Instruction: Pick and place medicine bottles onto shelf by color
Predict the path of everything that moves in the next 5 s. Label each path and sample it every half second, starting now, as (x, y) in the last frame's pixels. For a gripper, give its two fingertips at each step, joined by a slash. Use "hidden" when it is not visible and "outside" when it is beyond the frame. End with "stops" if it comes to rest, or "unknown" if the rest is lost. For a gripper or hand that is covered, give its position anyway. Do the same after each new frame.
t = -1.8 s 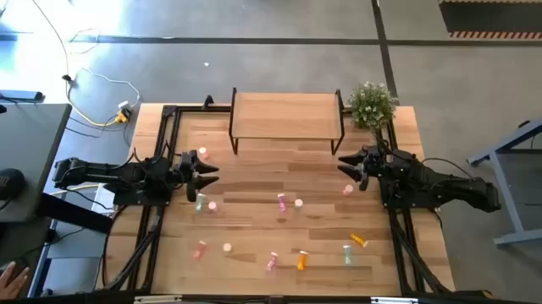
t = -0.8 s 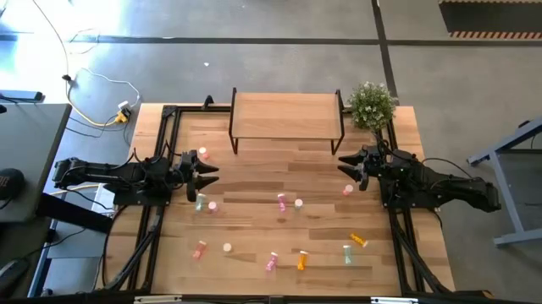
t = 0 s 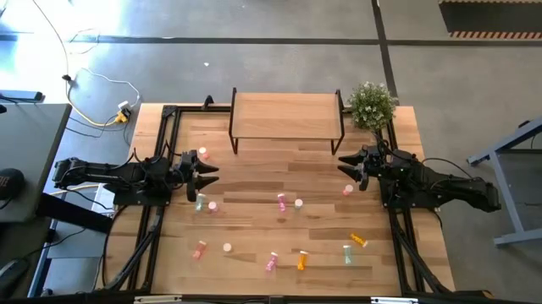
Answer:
pink medicine bottle: (213, 207) (213, 207) (213, 207) (213, 207) (213, 207) (213, 207) hidden hidden hidden hidden (247, 139)
robot's left gripper: (219, 171)/(219, 179) (219, 169)/(219, 177) (216, 165)/(214, 169) (204, 166)/(205, 172) (204, 188)/(205, 196) (208, 194)/(209, 204) (210, 201)/(210, 210) (212, 203)/(213, 212) (214, 205)/(214, 211) (221, 204)/(222, 210) (245, 154)/(246, 160)

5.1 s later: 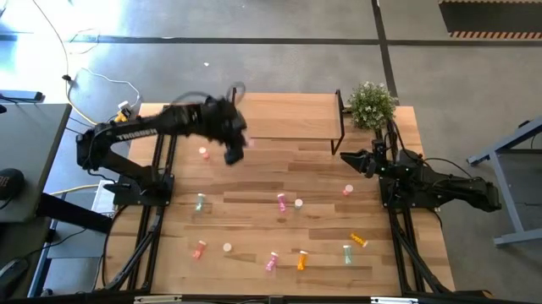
pink medicine bottle: (247, 139) (240, 104) (236, 84) hidden hidden hidden hidden hidden hidden hidden (246, 105)
robot's left gripper: (245, 138)/(247, 144) (233, 83)/(236, 89) (237, 87)/(241, 91) (243, 101)/(247, 105) (241, 102)/(245, 105) (239, 103)/(244, 107) (240, 103)/(244, 107) (241, 107)/(246, 111) (241, 106)/(246, 110) (240, 105)/(248, 111) (243, 88)/(251, 94)
robot's right gripper: (341, 156)/(340, 153) (346, 146)/(345, 143) (339, 149)/(340, 146) (338, 151)/(339, 148) stops

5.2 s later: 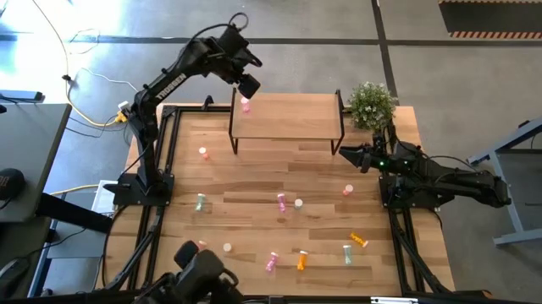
robot's left gripper: (243, 79)/(251, 87) (257, 95)/(260, 105) (258, 121)/(259, 132) (261, 140)/(260, 152) (262, 142)/(262, 154) (262, 142)/(261, 154) (262, 143)/(261, 155) (262, 143)/(261, 155) (258, 121)/(259, 132) (254, 114)/(255, 125) (252, 116)/(253, 127)
robot's right gripper: (339, 150)/(340, 147) (342, 153)/(345, 147) (344, 177)/(351, 173) (344, 188)/(353, 186) (346, 190)/(356, 189) (342, 189)/(353, 190) (344, 190)/(351, 191) (341, 191)/(346, 191) (316, 169)/(321, 168) (318, 116)/(323, 114) (322, 108)/(326, 105)

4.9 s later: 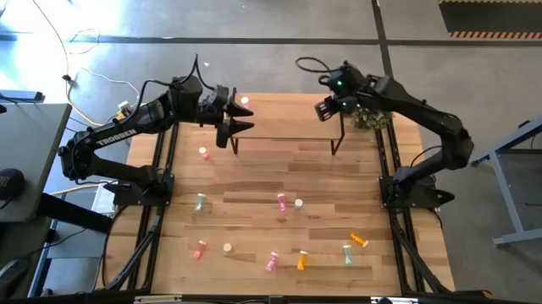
robot's left gripper: (253, 115)/(254, 125) (252, 117)/(253, 128) (252, 117)/(253, 128) (252, 117)/(253, 128) (252, 117)/(253, 128) (252, 117)/(253, 128) (249, 131)/(249, 142) (227, 161)/(231, 169) (199, 183)/(208, 189) (196, 195)/(205, 198) (194, 197)/(202, 200)
robot's right gripper: (324, 105)/(328, 103) (321, 111)/(325, 108) (324, 107)/(328, 105) (323, 108)/(327, 106) (322, 109)/(328, 105) (321, 104)/(329, 99) (325, 93)/(333, 90) (325, 111)/(333, 107) (322, 117)/(330, 112) stops

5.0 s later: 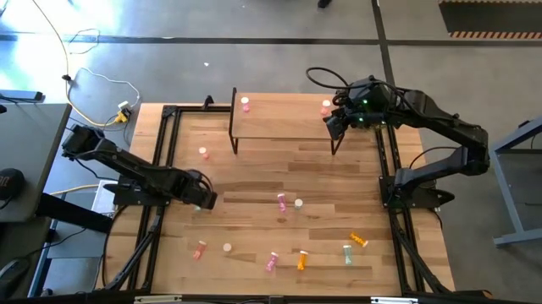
green medicine bottle: (200, 202) (211, 196) (223, 191) (235, 185) (249, 142) (256, 123) (266, 123) stops
robot's left gripper: (194, 197)/(202, 200) (195, 199)/(203, 201) (197, 199)/(201, 200) (237, 183)/(241, 184) (256, 139)/(257, 142) (259, 118)/(262, 122) (270, 121)/(274, 125) (268, 117)/(272, 119) (267, 118)/(271, 121) (266, 118)/(273, 123) (264, 114)/(273, 120)
robot's right gripper: (323, 119)/(331, 113) (323, 119)/(331, 113) (323, 119)/(331, 113) (322, 118)/(330, 113) (322, 115)/(330, 109) (323, 109)/(332, 104) (325, 102)/(334, 96) stops

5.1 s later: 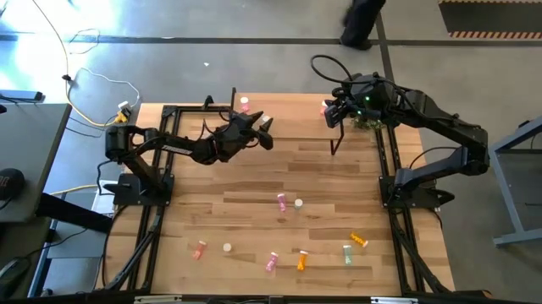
green medicine bottle: (267, 123) (267, 123) (267, 123) (267, 123) (267, 123) (267, 123) (267, 121) (269, 113) (270, 107) stops
robot's left gripper: (263, 113)/(272, 119) (254, 100)/(261, 107) (235, 119)/(239, 128) (230, 121)/(234, 130) (228, 121)/(233, 129) stops
robot's right gripper: (325, 101)/(334, 95) (312, 90)/(319, 82) (298, 62)/(305, 54) (273, 82)/(277, 73) (267, 114)/(268, 105) (264, 124)/(264, 115) (264, 122)/(265, 116) (266, 112)/(267, 107) stops

